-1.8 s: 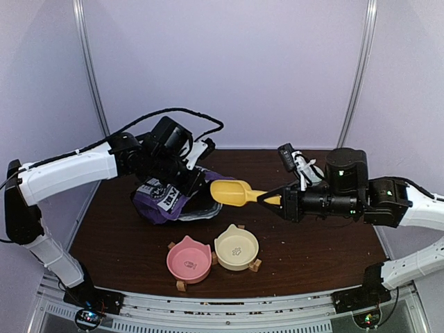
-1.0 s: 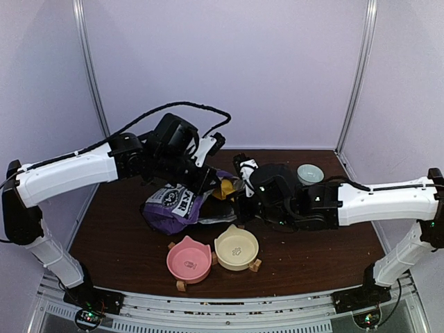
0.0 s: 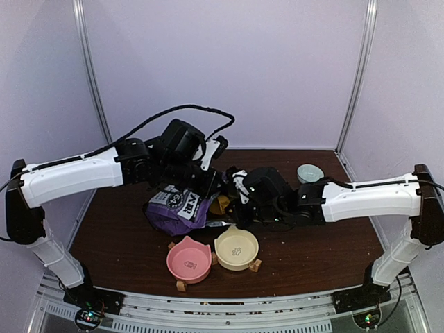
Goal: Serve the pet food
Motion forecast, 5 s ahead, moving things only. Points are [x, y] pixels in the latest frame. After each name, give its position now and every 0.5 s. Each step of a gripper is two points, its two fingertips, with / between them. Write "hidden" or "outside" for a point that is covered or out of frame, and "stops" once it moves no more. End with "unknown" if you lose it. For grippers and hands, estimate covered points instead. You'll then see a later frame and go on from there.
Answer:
yellow plastic scoop: [220, 205] hidden hidden hidden hidden [209, 201] [200, 193] [195, 187] [196, 184] [208, 175] [217, 166]
purple pet food bag: [189, 205] [192, 205] [193, 204] [189, 203] [189, 203] [189, 202] [182, 196] [181, 193] [180, 191] [178, 189] [177, 187]
robot's left gripper: [223, 186]/[223, 186] [194, 174]/[213, 180] [138, 200]/[159, 196] [151, 200]/[159, 198] [153, 198]/[156, 197] [136, 178]/[153, 176] [164, 162]/[184, 169] [170, 166]/[197, 178] [177, 172]/[183, 175] [174, 166]/[175, 167] [172, 163]/[172, 163]
robot's right gripper: [228, 209]/[234, 206] [233, 207]/[239, 205] [228, 204]/[234, 202] [214, 207]/[220, 205] [209, 213]/[214, 212] [215, 200]/[219, 202] [208, 188]/[212, 191] [206, 184]/[209, 187] [208, 183]/[211, 186] [228, 177]/[230, 181] [242, 167]/[242, 172]

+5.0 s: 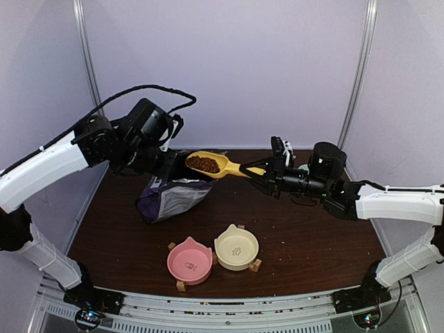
yellow plastic scoop: [217, 166] [226, 162] [250, 195] [259, 227] [261, 242] [262, 238] [265, 238] [269, 233] [269, 231] [269, 231] [261, 214]
robot's left gripper: [172, 163]/[172, 163] [174, 158]/[175, 158] [167, 155]/[168, 155] [167, 156]/[168, 156] [169, 157]/[169, 157] [169, 157]/[169, 158] [167, 158]/[167, 158] [167, 158]/[168, 158] [167, 158]/[168, 158] [168, 159]/[168, 159] [175, 165]/[175, 165]
robot's right gripper: [242, 167]/[242, 172] [252, 165]/[253, 170] [278, 198]/[278, 202] [283, 235]/[285, 238] [282, 242]/[284, 244] [282, 236]/[284, 238] [283, 236]/[287, 238] [288, 231]/[292, 232] [286, 229]/[290, 229] [284, 232]/[290, 231] [286, 217]/[291, 215]

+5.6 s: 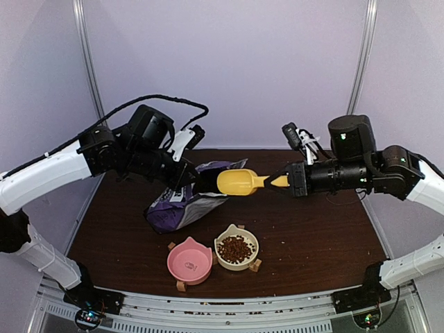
yellow plastic scoop: [245, 182] [232, 183] [220, 191] [213, 199] [207, 201] [220, 188] [232, 185] [241, 188] [221, 203] [212, 206] [220, 200]
robot's left gripper: [199, 178]/[199, 178] [204, 179]/[205, 179] [215, 182]/[215, 183] [218, 186]/[218, 186] [215, 185]/[216, 185] [205, 177]/[206, 177] [199, 172]/[200, 172] [205, 180]/[205, 181] [209, 185]/[209, 185] [212, 189]/[212, 190] [208, 186]/[208, 186]
robot's right gripper: [266, 183]/[270, 182] [246, 184]/[253, 182] [226, 192]/[232, 191] [218, 201]/[224, 201] [212, 203]/[218, 204] [235, 186]/[239, 189] [254, 186]/[256, 190] [258, 188]/[263, 189] [231, 207]/[237, 206] [222, 210]/[228, 210] [230, 201]/[234, 203]

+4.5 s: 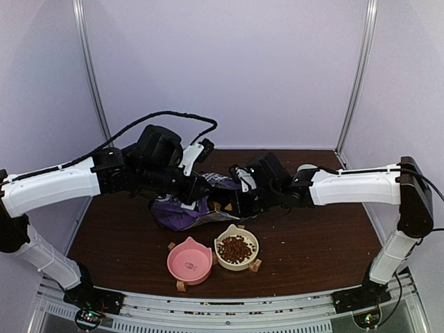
yellow plastic scoop: [212, 206] [221, 200] [229, 197] [237, 193] [239, 187] [240, 186] [246, 193] [252, 201] [258, 211] [262, 237] [267, 239]
purple pet food bag: [197, 203] [198, 201] [197, 199] [196, 197] [196, 196] [195, 196] [192, 191] [188, 187] [185, 183] stops
robot's left gripper: [212, 190]/[212, 190] [207, 186]/[208, 186] [204, 183]/[205, 183] [200, 177]/[200, 178] [198, 176]/[198, 176] [196, 174]/[197, 174] [193, 170]/[193, 170] [188, 166]/[189, 166] [168, 154]/[168, 154] stops
robot's right gripper: [222, 210]/[227, 210] [232, 200]/[235, 202] [252, 199]/[254, 203] [262, 194]/[263, 198] [265, 189]/[264, 194] [267, 189]/[266, 194] [273, 188]/[272, 193] [281, 190]/[279, 195] [287, 214]/[286, 218] [286, 238]/[287, 241] [289, 240]/[291, 243]

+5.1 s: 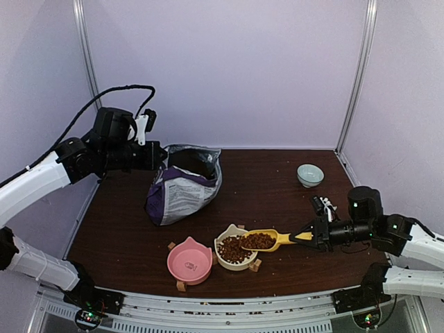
yellow plastic scoop: [268, 239] [273, 237] [276, 230] [276, 227] [273, 226] [268, 226] [267, 226] [267, 222] [265, 189] [265, 178] [260, 181]
purple pet food bag: [183, 184] [182, 185] [182, 185] [182, 186] [182, 186] [182, 187] [182, 187] [182, 188] [186, 191] [197, 194] [200, 195]
robot's left gripper: [165, 155]/[165, 155] [164, 155]/[165, 155] [163, 156]/[164, 156] [162, 156]/[163, 156] [162, 157]/[163, 157] [163, 158]/[164, 158] [163, 158]/[164, 158] [163, 158]/[164, 158] [178, 165]/[178, 165] [208, 171]/[209, 172] [211, 177]/[211, 177]
robot's right gripper: [290, 238]/[292, 241] [293, 234]/[296, 236] [297, 227]/[301, 229] [299, 222]/[302, 225] [292, 223]/[296, 225] [286, 220]/[290, 222] [279, 222]/[284, 222] [282, 218]/[287, 219] [288, 183]/[291, 185] [289, 179]/[292, 180] [283, 174]/[288, 175]

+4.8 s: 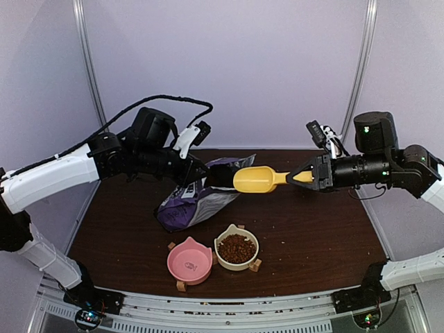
yellow plastic scoop: [264, 179] [251, 185] [223, 195] [212, 205] [214, 201] [227, 196] [236, 190] [244, 185] [246, 185] [243, 188] [235, 198]
robot's left gripper: [209, 173]/[210, 173] [212, 179]/[212, 179] [213, 183]/[214, 183] [214, 186]/[214, 187] [209, 181]/[210, 181] [205, 177]/[205, 178] [203, 175]/[203, 175] [202, 174]/[203, 174] [203, 173]/[203, 173] [201, 171]/[201, 171] [174, 157]/[175, 157]
robot's right gripper: [287, 179]/[291, 180] [265, 183]/[270, 182] [227, 203]/[233, 201] [217, 209]/[222, 208] [223, 200]/[227, 201] [245, 193]/[247, 196] [264, 192]/[264, 197] [274, 185]/[273, 190] [275, 186]/[274, 191] [277, 184]/[275, 190] [259, 207]/[259, 212]

